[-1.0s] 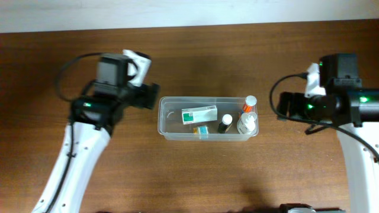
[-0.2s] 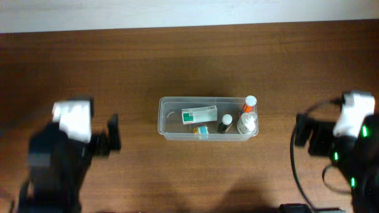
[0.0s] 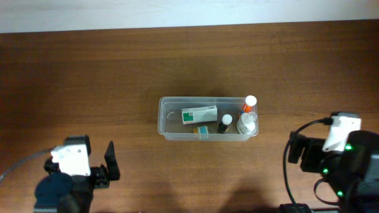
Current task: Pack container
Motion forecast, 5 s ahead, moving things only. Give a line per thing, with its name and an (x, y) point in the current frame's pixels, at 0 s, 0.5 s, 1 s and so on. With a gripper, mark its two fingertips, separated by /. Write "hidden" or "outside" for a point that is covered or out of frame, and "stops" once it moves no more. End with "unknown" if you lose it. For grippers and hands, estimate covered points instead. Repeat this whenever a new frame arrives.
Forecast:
robot's left gripper: (72, 146)/(111, 143) (77, 169)/(114, 165) (77, 169)/(114, 165) (77, 169)/(114, 165) (77, 169)/(114, 165) (77, 169)/(114, 165) (77, 169)/(114, 165) (77, 169)/(114, 165) (79, 162)/(115, 158) (85, 139)/(118, 133) (86, 140)/(118, 133)
robot's right gripper: (292, 134)/(329, 137) (282, 144)/(316, 149) (280, 140)/(314, 144) (285, 133)/(322, 132) (258, 133)/(289, 125) (256, 134)/(285, 125) stops

